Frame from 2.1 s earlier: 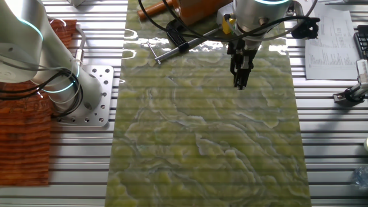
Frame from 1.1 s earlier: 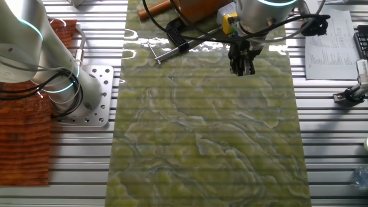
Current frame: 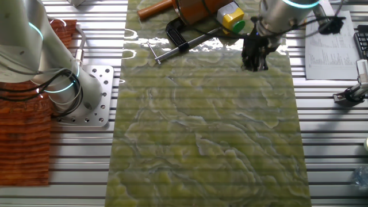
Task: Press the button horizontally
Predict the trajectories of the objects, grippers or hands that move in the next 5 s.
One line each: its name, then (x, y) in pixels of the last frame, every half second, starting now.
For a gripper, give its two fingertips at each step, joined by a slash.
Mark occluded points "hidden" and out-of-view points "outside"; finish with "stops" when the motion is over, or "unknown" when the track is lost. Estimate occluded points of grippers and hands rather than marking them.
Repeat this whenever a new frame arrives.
gripper: (244, 67)/(244, 67) (247, 55)/(247, 55) (255, 49)/(255, 49) (251, 51)/(251, 51) (251, 51)/(251, 51) (253, 50)/(253, 50) (251, 49)/(251, 49) (248, 46)/(248, 46) (243, 41)/(243, 41) (241, 38)/(241, 38) (241, 36)/(241, 36)

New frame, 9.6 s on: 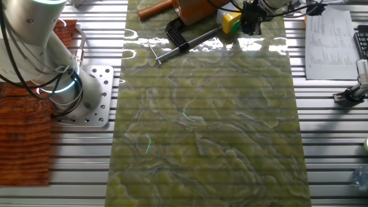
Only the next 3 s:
gripper: (239, 31)/(239, 31) (243, 35)/(243, 35) (246, 39)/(246, 39) (254, 47)/(254, 47) (261, 59)/(261, 59) (261, 72)/(261, 72) (261, 73)/(261, 73)

